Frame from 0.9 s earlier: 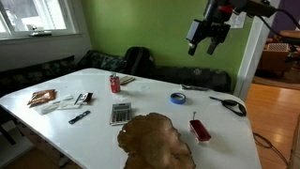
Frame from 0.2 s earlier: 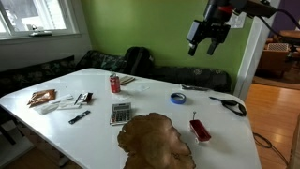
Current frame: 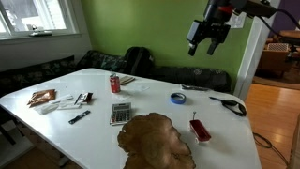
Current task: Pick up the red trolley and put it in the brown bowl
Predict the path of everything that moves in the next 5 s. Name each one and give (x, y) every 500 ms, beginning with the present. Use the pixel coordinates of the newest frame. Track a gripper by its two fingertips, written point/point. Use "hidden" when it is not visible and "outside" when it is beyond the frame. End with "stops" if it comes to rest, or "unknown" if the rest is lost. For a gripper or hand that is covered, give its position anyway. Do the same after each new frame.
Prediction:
gripper: (208, 54)/(191, 55) (208, 54)/(191, 55) (208, 54)/(191, 55) (227, 67)/(208, 71) (243, 89)/(221, 89) (238, 94)/(217, 94) (232, 121)/(213, 122) (229, 124)/(211, 126) (221, 122)/(204, 126) (210, 124)/(194, 128) (209, 128)/(193, 132)

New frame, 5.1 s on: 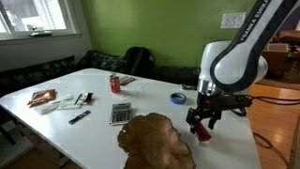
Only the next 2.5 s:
red toy trolley: (200, 131) (200, 131) (199, 128) (188, 124) (167, 124) (150, 123)
brown wooden bowl: (154, 146) (154, 146) (154, 146) (152, 147) (147, 148) (142, 150)
gripper: (210, 129)/(193, 133) (206, 132)/(195, 135) (202, 131)/(193, 133) (198, 126)/(188, 128) (161, 121)/(151, 122) (153, 126)/(143, 126)

